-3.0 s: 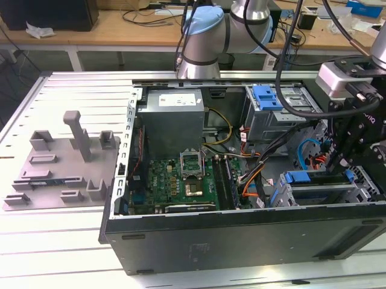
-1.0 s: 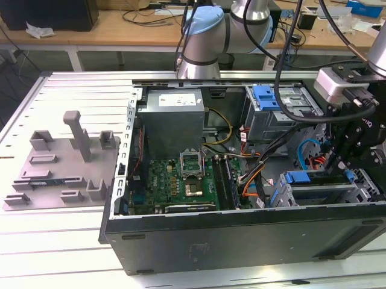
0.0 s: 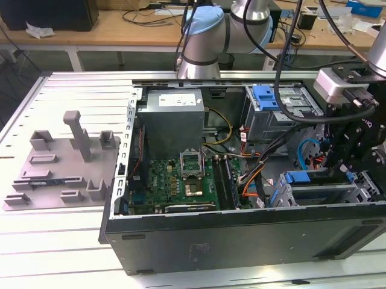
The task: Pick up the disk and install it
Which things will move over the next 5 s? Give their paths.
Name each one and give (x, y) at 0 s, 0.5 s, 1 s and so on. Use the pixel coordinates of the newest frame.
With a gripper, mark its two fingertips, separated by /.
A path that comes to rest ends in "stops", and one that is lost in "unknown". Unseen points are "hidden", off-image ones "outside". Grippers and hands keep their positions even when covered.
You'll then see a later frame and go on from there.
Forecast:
gripper: (328, 166)/(335, 175) (333, 160)/(340, 169) (340, 152)/(348, 161) (343, 142)/(350, 151) (343, 142)/(350, 151) (343, 143)/(350, 152) (343, 143)/(351, 152) (341, 139)/(348, 147) (337, 133)/(346, 140) (337, 134)/(345, 140) (332, 134)/(341, 140)

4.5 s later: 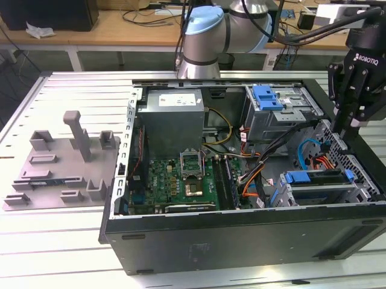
gripper: (337, 134)/(345, 140) (332, 134)/(341, 140) (330, 137)/(338, 143) (328, 139)/(335, 145) (326, 141)/(332, 147) (323, 142)/(329, 148) (322, 143)/(329, 149) (322, 144)/(328, 150) (322, 144)/(328, 151) (324, 147)/(326, 149) (324, 147)/(326, 149)

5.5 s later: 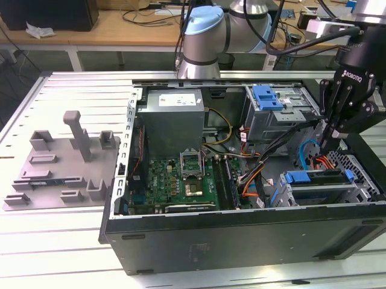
gripper: (325, 148)/(327, 150) (328, 147)/(330, 149) (329, 148)/(331, 150) (328, 149)/(330, 151) (325, 150)/(327, 152) (326, 152)/(328, 154) (325, 156)/(327, 159) (323, 157)/(325, 160) (325, 160)/(327, 163) stops

